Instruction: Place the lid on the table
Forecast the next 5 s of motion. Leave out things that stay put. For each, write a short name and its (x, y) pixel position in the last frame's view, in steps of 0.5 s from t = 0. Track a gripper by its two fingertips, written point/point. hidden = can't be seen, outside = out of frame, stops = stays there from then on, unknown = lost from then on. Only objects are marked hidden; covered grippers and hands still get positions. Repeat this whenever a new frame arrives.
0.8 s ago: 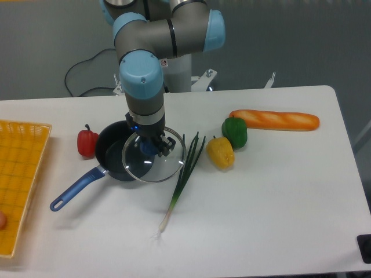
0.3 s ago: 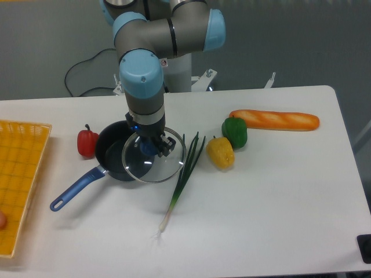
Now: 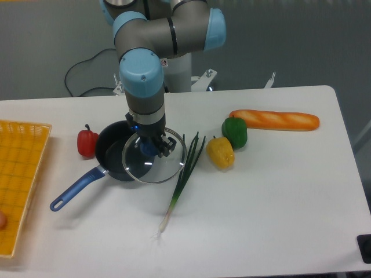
glass lid with blue knob: (154, 156) (158, 159) (164, 169) (181, 174) (196, 179) (207, 185) (214, 192) (220, 198) (222, 203) stops
gripper: (159, 152)/(148, 144) (162, 154)/(151, 146) (170, 165)/(157, 158) (186, 170)/(172, 165) (207, 171)/(192, 169) (214, 178)/(200, 177) (223, 186)/(209, 185) (228, 193)/(214, 191) (229, 197)/(216, 195) (231, 200)/(217, 198) (231, 201)/(217, 198)

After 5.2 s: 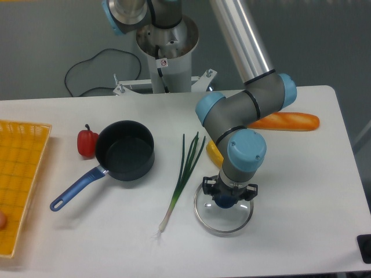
gripper: (232, 201)/(217, 198) (232, 200)/(217, 198) (232, 201)/(217, 198) (232, 201)/(217, 198) (232, 201)/(216, 198) (232, 201)/(216, 198) (232, 201)/(215, 198) (234, 201)/(214, 198) (235, 201)/(213, 198) (242, 202)/(211, 197) (238, 200)/(208, 188)

